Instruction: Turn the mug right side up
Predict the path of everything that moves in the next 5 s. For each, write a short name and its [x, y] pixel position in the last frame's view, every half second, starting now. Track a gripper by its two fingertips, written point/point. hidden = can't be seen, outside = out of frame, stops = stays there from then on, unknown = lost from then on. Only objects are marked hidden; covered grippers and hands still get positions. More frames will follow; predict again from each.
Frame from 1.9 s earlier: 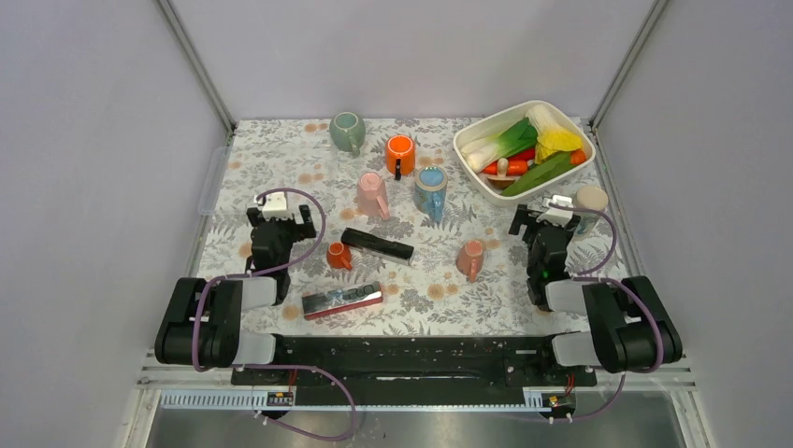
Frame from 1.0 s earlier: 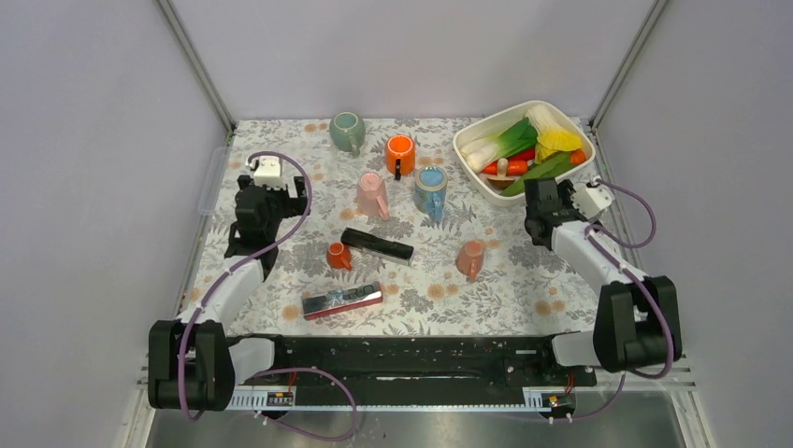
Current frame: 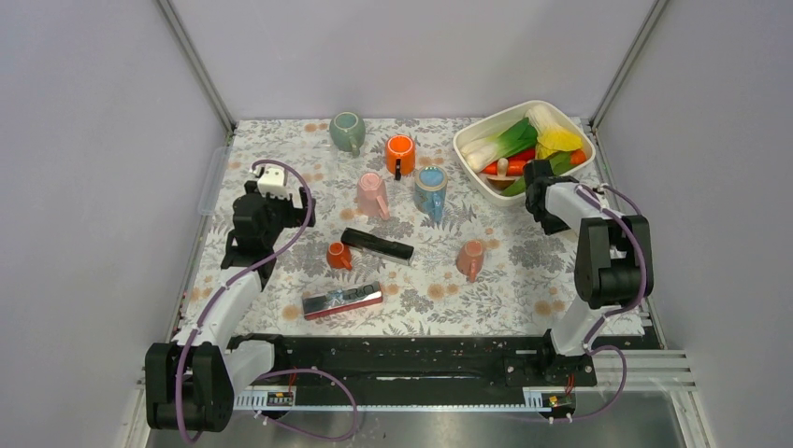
cream patterned mug: hidden hidden [532, 188] [515, 184] [489, 176] [463, 167] [408, 179] [341, 180] [266, 157] [237, 153] [235, 155]
robot's left gripper: [279, 195]/[314, 199] [284, 195]/[318, 201] [313, 201]/[339, 211] [375, 192]/[395, 198] [430, 190]/[443, 188] [442, 189]/[445, 188] [428, 182]/[430, 182] [346, 162]/[348, 163] [267, 137]/[269, 139] [237, 143]/[239, 144] [242, 147]/[244, 148]
robot's right gripper: [560, 220]/[563, 231] [555, 224]/[559, 230] [530, 214]/[535, 218] [503, 210]/[508, 212] [467, 211]/[471, 211] [457, 203]/[460, 204] [446, 197]/[461, 203] [452, 199]/[472, 203] [459, 202]/[482, 204] [460, 209]/[486, 213] [463, 213]/[489, 218]

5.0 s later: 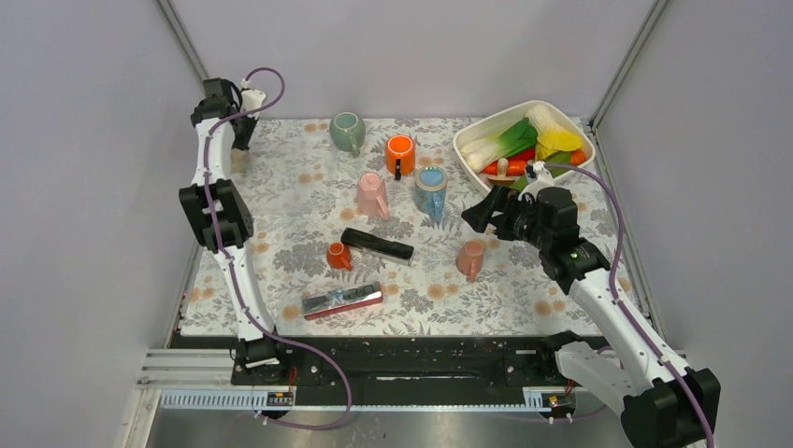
small red-orange cup: [338, 255] [338, 255] [338, 255] [338, 255] hidden hidden hidden hidden [323, 252] [325, 230] [348, 216]
robot's left gripper: [242, 146]/[244, 147] [229, 136]/[239, 140] [221, 128]/[252, 140] [282, 149]/[303, 169] [308, 195]/[325, 208] [338, 237]/[338, 259] [352, 250]/[344, 267] [347, 261]/[343, 269] [341, 256]/[340, 258] [345, 227]/[345, 230] [366, 202]/[367, 204]
robot's right gripper: [463, 213]/[490, 218] [464, 214]/[491, 219] [465, 215]/[492, 220] [465, 218]/[492, 222] [465, 225]/[493, 229] [462, 232]/[490, 233] [463, 238]/[491, 239] [464, 239]/[491, 239] [464, 238]/[491, 239] [463, 239]/[489, 239] [416, 240]/[440, 230]

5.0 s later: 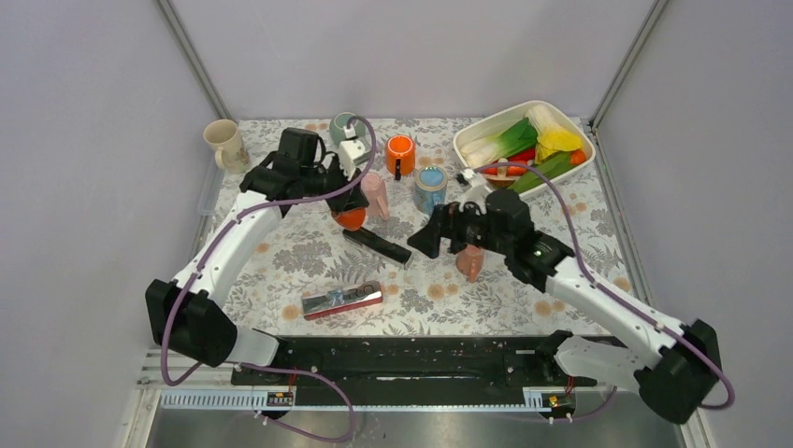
small red-orange cup: [349, 215] [360, 202] [381, 202] hidden [397, 229] [383, 222] [307, 193] [231, 179] [221, 183] [216, 189] [214, 192]
robot's left gripper: [367, 200]/[369, 202] [377, 184]/[378, 186] [373, 170]/[388, 188] [377, 185]/[398, 216] [383, 208]/[396, 230] [378, 202]/[379, 204] [298, 185]/[299, 185] [222, 178]/[223, 178] [217, 186]/[218, 186] [209, 192]/[210, 192] [201, 191]/[216, 190]
robot's right gripper: [408, 240]/[432, 229] [359, 216]/[373, 207] [372, 214]/[374, 212] [403, 243]/[403, 240] [403, 235]/[401, 232] [401, 245]/[393, 216] [396, 255]/[396, 224] [399, 270]/[411, 235] [398, 275]/[407, 240] stops

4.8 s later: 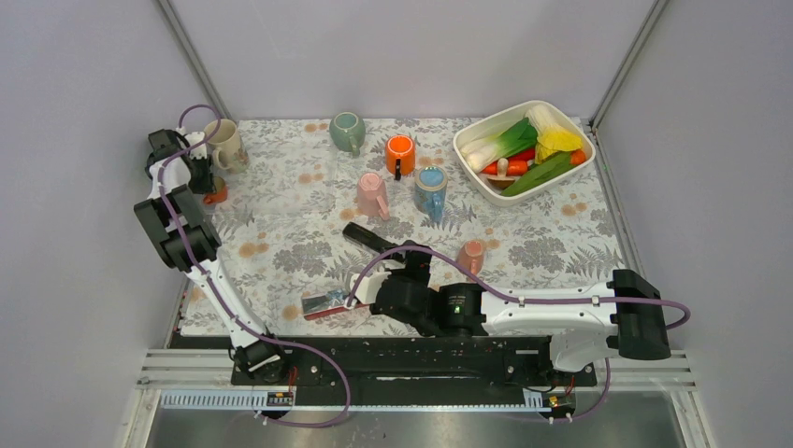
salmon mug: [471, 259] [471, 259] hidden [471, 259] hidden [437, 222] [407, 207] [389, 188] [337, 164] [276, 169] [248, 181]
robot's left gripper: [204, 192]/[214, 191] [192, 183]/[217, 182] [212, 182]/[238, 184] [273, 194]/[297, 203] [289, 197]/[311, 208] [307, 205]/[328, 219] [362, 192]/[373, 215] [383, 196]/[384, 197] [347, 176]/[349, 178] [278, 170]/[280, 172] [256, 188]/[258, 189]
robot's right gripper: [399, 277]/[407, 241] [400, 279]/[407, 244] [408, 266]/[426, 232] [471, 256]/[505, 250] [472, 264]/[482, 264] [458, 250]/[461, 250] [403, 221]/[405, 220] [383, 205]/[385, 204] [378, 215]/[404, 210] [394, 227]/[425, 219] [406, 231]/[437, 221]

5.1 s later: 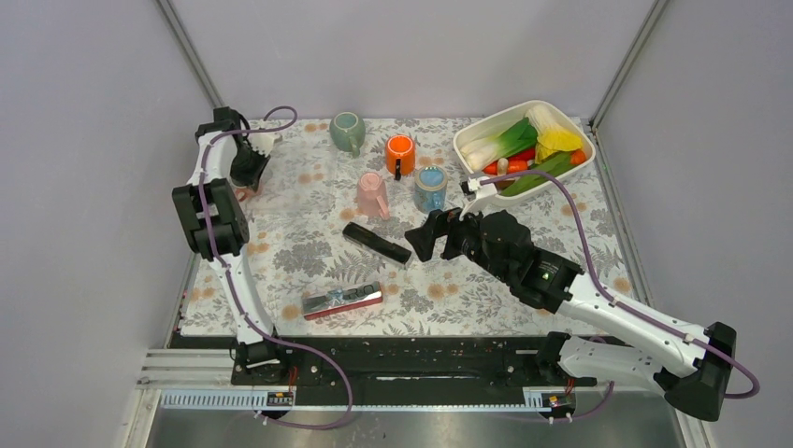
blue butterfly mug: [430, 192] [430, 192] [430, 192] hidden [430, 192] [423, 190] [405, 182] [396, 172] [387, 166] [339, 186] [278, 174]
robot's left gripper: [254, 189]/[256, 190] [245, 195]/[247, 196] [240, 189]/[254, 197] [236, 170]/[259, 184] [256, 189]/[279, 201] [305, 183]/[328, 198] [357, 181]/[372, 202] [376, 186]/[384, 197] [382, 181]/[383, 183] [339, 186]/[342, 187] [289, 170]/[291, 171]
robot's right gripper: [406, 232]/[438, 221] [410, 233]/[442, 222] [422, 230]/[459, 222] [425, 215]/[454, 205] [436, 201]/[442, 199] [431, 193]/[438, 192] [397, 204]/[402, 202] [395, 201]/[399, 199] [380, 195]/[391, 191] [379, 205]/[408, 201] [396, 212]/[428, 206]

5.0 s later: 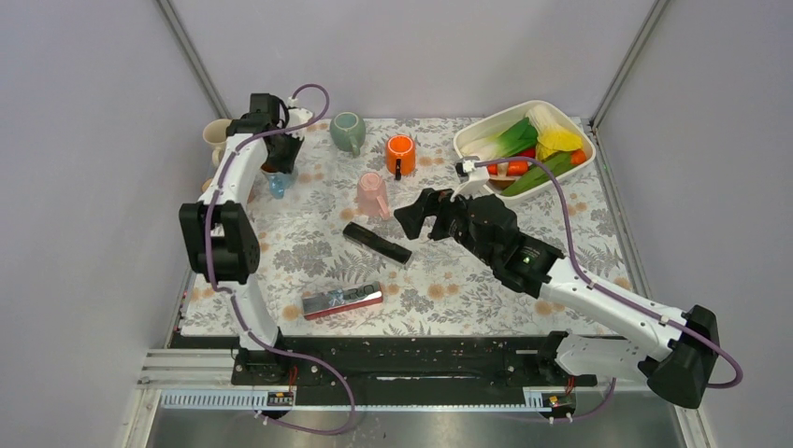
blue butterfly mug: [279, 174] [268, 171] [262, 168] [260, 166] [260, 164] [260, 163] hidden [260, 163] stops
light pink mug: [373, 194] [373, 194] [373, 194] [373, 194] [373, 194] hidden [375, 194] [381, 172] [376, 151] [359, 164] [347, 168]
robot's left gripper: [290, 170]/[292, 171] [281, 159]/[283, 160] [270, 160]/[271, 161] [264, 148]/[275, 154] [265, 144]/[284, 153] [268, 140]/[291, 152] [272, 158]/[297, 171] [288, 168]/[314, 182] [336, 175]/[350, 191] [355, 179]/[356, 180] [335, 184]/[338, 186]
robot's right gripper: [395, 211]/[427, 205] [406, 217]/[441, 210] [412, 217]/[448, 210] [418, 218]/[453, 210] [392, 220]/[424, 203] [372, 216]/[395, 200] [385, 206]/[390, 203] [394, 203]/[398, 202] [369, 178]/[373, 178] [359, 190]/[362, 190] [345, 206]/[368, 205]

